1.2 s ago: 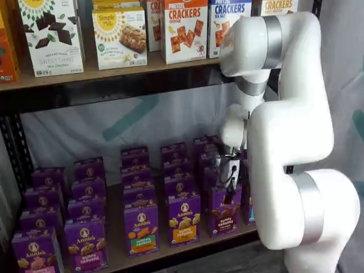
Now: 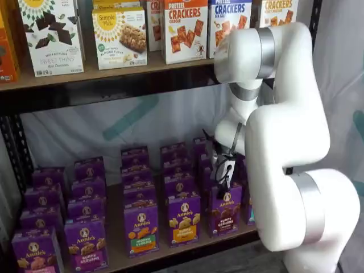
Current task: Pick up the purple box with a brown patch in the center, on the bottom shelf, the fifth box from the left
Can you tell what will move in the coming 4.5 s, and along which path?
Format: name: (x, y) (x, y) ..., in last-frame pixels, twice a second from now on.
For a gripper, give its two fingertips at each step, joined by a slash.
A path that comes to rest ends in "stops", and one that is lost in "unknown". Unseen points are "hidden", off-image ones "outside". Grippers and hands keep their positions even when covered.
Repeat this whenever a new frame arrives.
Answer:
robot gripper: (220, 198)/(217, 191) (223, 204)/(219, 195) (225, 208)/(220, 199) (224, 208)/(220, 200) (223, 207)/(220, 201) (222, 207)/(220, 201) (222, 207)/(220, 202) (222, 209)/(221, 203) (223, 210)/(222, 204) (225, 207)/(223, 201)

